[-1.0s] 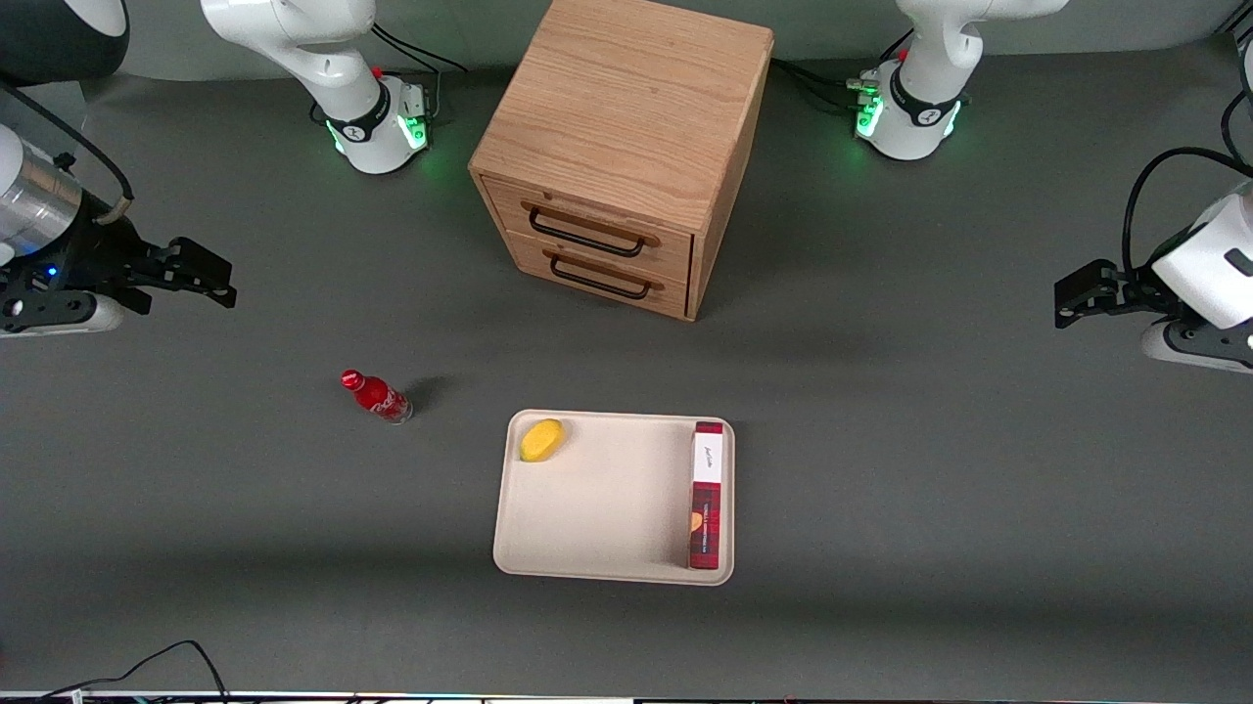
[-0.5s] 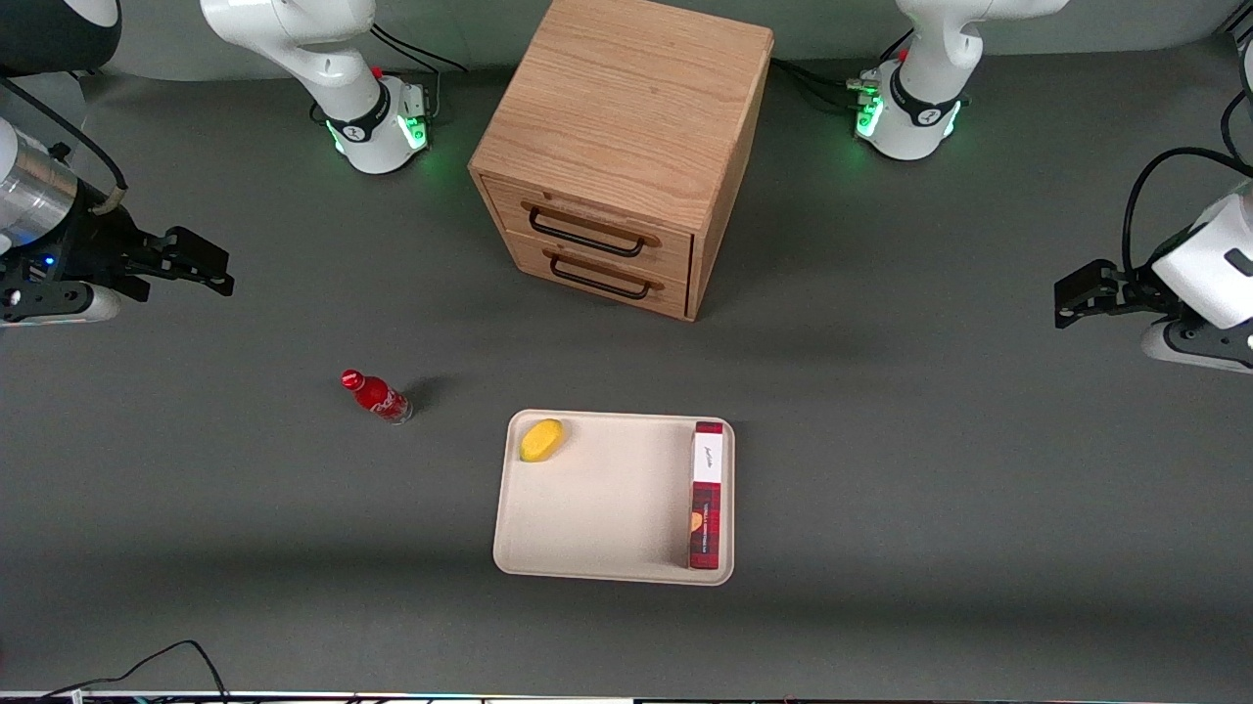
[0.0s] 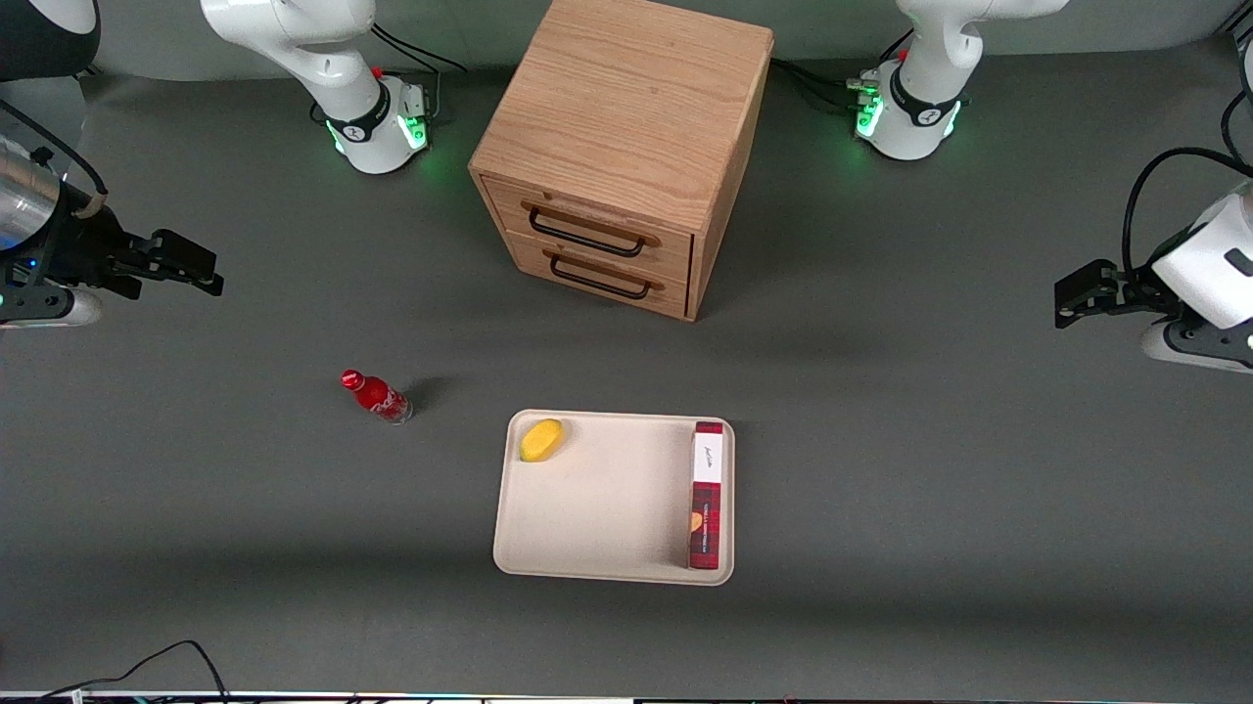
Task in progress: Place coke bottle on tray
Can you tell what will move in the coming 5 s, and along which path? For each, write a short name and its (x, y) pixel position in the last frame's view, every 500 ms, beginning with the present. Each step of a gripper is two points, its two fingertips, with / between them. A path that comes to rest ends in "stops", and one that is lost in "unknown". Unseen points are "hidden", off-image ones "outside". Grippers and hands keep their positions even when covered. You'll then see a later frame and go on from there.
red coke bottle: (380, 397) (380, 397) (380, 397) (380, 397) (380, 397) (380, 397) (306, 352) (250, 312) (312, 357) (443, 444) (517, 502)
gripper: (142, 292)/(218, 289) (190, 319)/(259, 316) (280, 365)/(339, 360) (321, 385)/(377, 378) (332, 386)/(378, 380) (348, 385)/(366, 383) (268, 339)/(291, 337) (184, 280)/(211, 278) (277, 341)/(303, 336) (440, 448)/(462, 441) (492, 499)/(512, 492)

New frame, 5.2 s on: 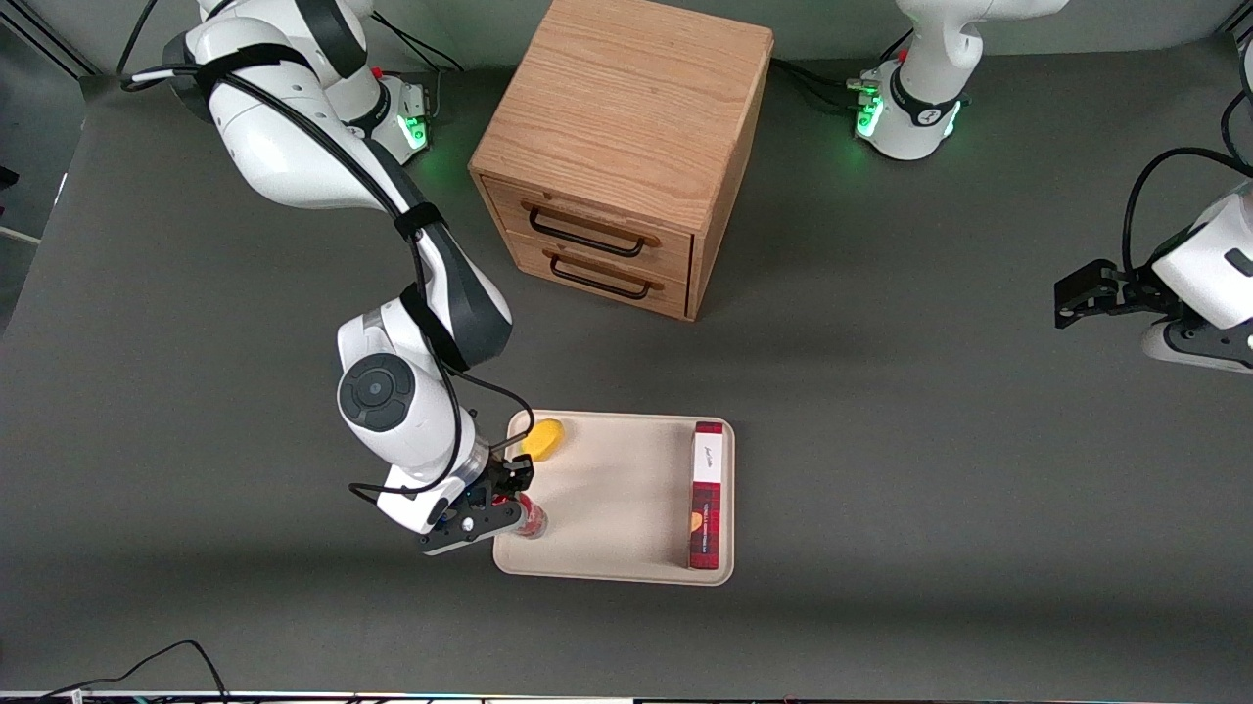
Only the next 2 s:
gripper: (495, 504)/(515, 498) (487, 515)/(520, 505) (449, 509)/(511, 491) (305, 415)/(376, 401) (173, 313)/(247, 307)

